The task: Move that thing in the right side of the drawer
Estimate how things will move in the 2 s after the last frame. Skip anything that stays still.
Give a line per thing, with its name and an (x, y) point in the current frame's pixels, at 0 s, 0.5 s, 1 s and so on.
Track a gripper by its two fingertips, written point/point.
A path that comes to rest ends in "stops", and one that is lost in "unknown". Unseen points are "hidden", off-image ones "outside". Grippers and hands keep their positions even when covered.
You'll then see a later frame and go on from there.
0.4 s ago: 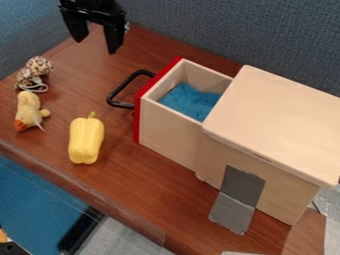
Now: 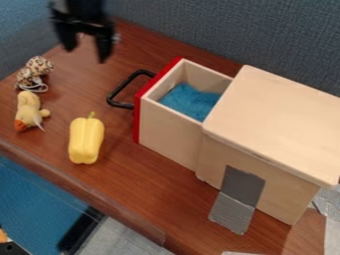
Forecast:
leopard print plush toy: (34, 72) (36, 70) (47, 56) (58, 43) (65, 35)
black robot gripper: (70, 51)/(102, 62) (22, 53)/(54, 65) (36, 49)/(62, 57) (50, 44)/(70, 50) (58, 41)/(75, 45)

